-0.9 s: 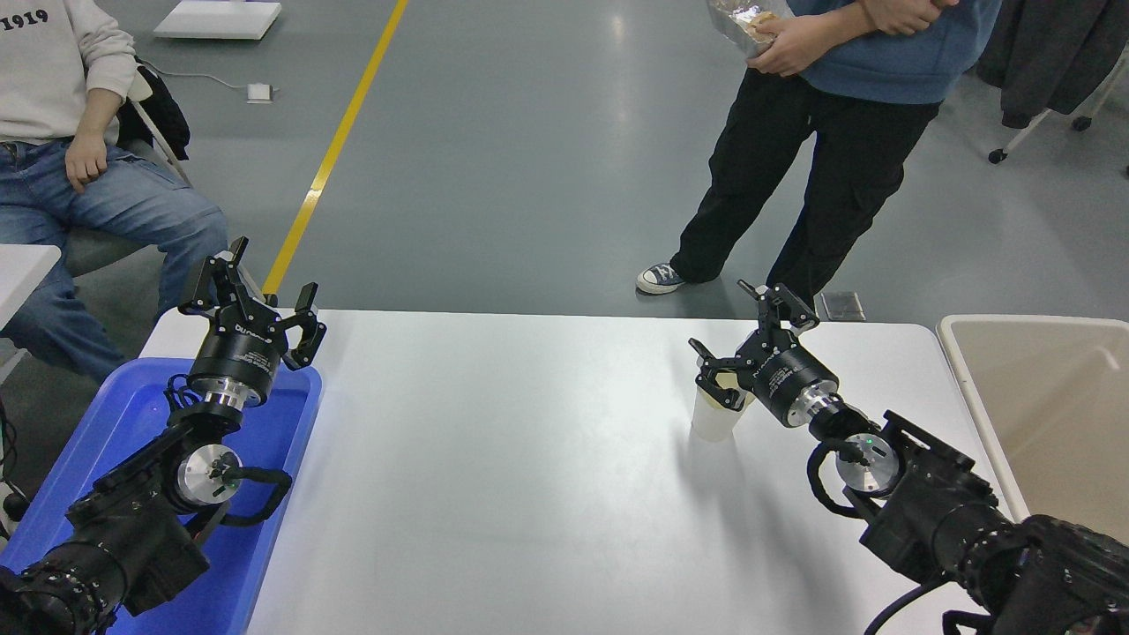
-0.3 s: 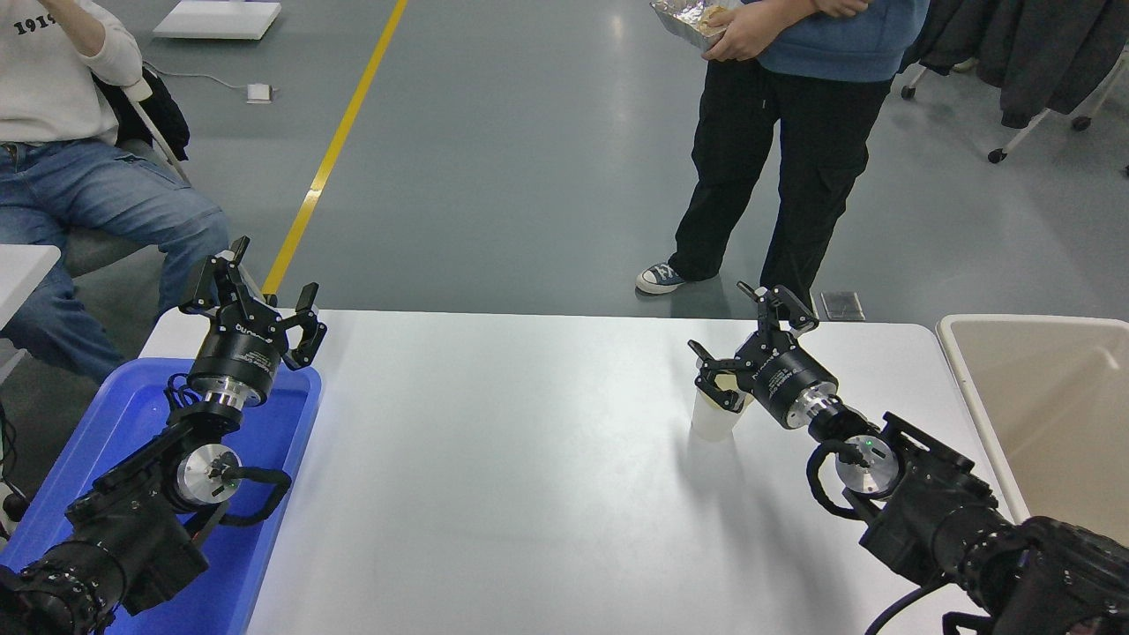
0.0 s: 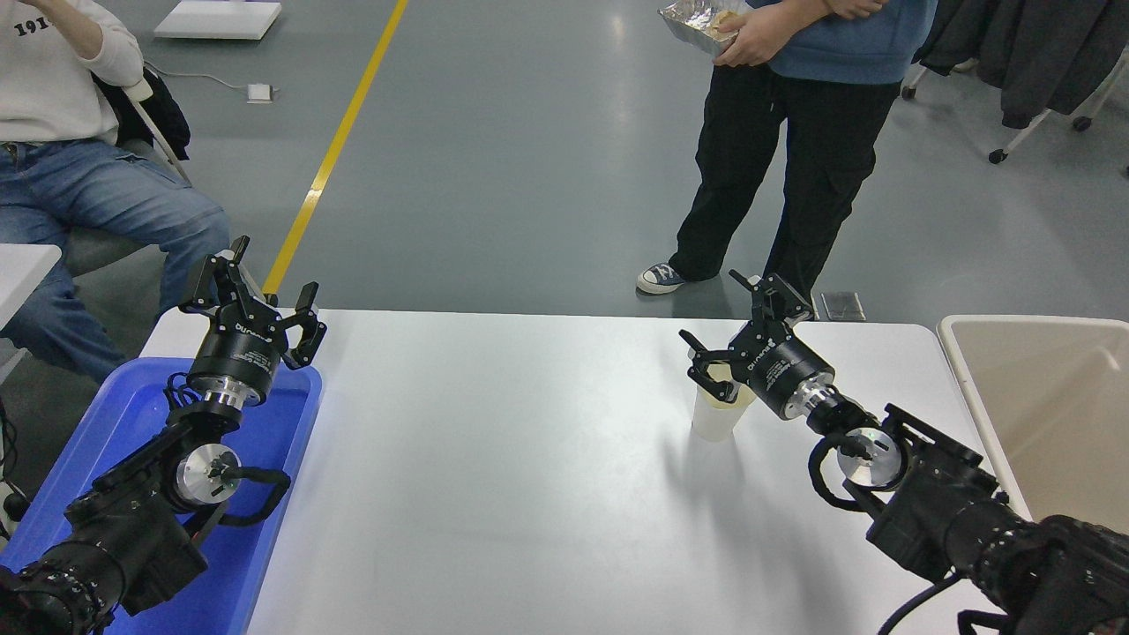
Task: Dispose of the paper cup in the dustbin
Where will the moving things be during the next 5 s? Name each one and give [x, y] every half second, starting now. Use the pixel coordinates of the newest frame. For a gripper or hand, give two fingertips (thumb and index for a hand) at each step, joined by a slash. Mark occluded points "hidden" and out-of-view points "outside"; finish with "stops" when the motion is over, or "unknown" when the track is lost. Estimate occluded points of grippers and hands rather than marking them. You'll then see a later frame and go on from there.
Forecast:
white paper cup: [722, 399] [722, 399] [722, 399] [722, 399] [722, 399] [722, 399] [722, 399] [723, 400] [727, 402] [722, 374] [770, 270]
clear snack bag: [704, 25] [708, 32] [709, 42] [802, 120] [850, 139] [812, 122] [846, 134] [816, 126] [819, 129] [841, 141] [841, 143]
standing person's right-side hand: [720, 26]/[714, 60] [724, 38]/[717, 71] [728, 48]/[723, 82] [832, 124]/[843, 145] [880, 141]/[894, 158] [835, 127]/[851, 147] [874, 134]/[886, 152] [839, 129]/[857, 147] [845, 132]/[861, 152] [871, 145]/[884, 164] [868, 148]/[880, 168]
standing person's other hand: [873, 0]/[884, 7] [886, 0]/[895, 10] [896, 0]/[905, 11] outside outside outside outside outside outside outside outside
robot's right gripper: [735, 276]/[688, 330] [749, 234]/[705, 299] [783, 259]/[781, 326] [774, 303]/[813, 340] [731, 346]/[783, 360] [719, 373]/[775, 373] [717, 388]/[773, 384] [730, 397]/[756, 396] [736, 400]/[736, 400] [729, 371]/[729, 371] [779, 259]/[779, 259]

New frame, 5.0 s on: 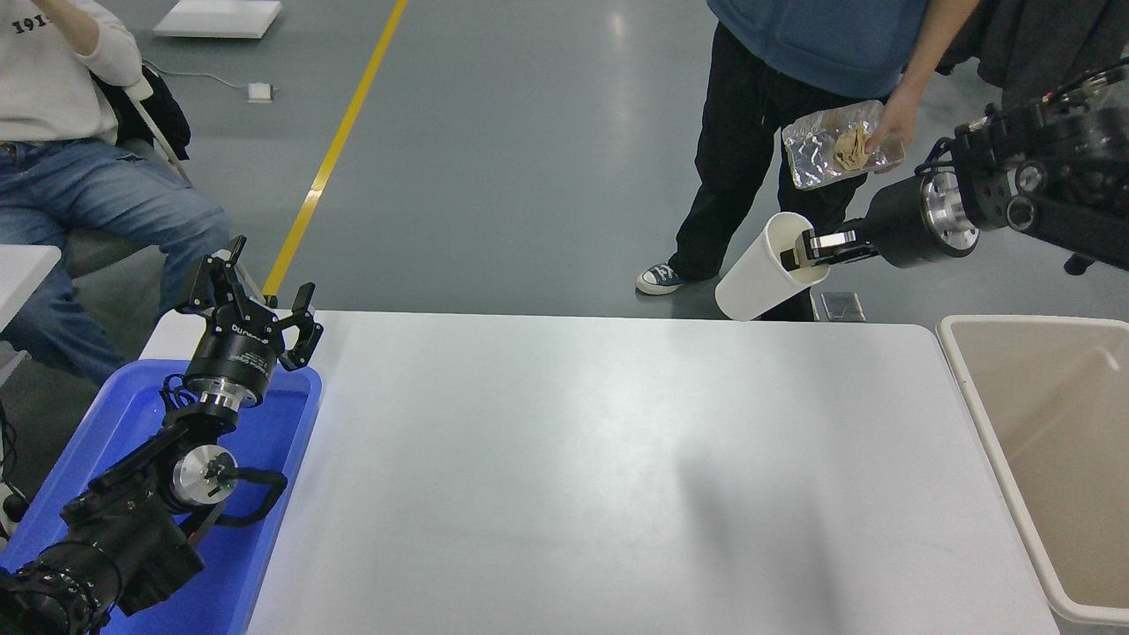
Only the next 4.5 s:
white paper cup: [771, 268] [886, 224] [1072, 271] hidden hidden [1118, 482] hidden hidden hidden hidden
clear snack bag: [841, 143] [864, 153] [860, 153] [867, 153] [874, 152] [870, 152] [870, 155] [888, 161] [946, 172] [965, 168]
standing person's right-side hand: [868, 148]/[880, 168] [898, 148]/[910, 164] [887, 151]/[901, 166] [893, 152]/[907, 166] [900, 149]/[916, 163] [897, 147]/[911, 161] [898, 150]/[912, 165] [916, 156]/[932, 172] [976, 164]/[991, 180] [991, 159]/[1007, 173]
robot's right gripper: [781, 256]/[781, 256] [896, 224]/[896, 224] [1093, 272]/[1093, 272] outside outside outside outside/[1090, 508] outside/[1069, 462] outside/[1093, 346] [1038, 170]/[962, 229]

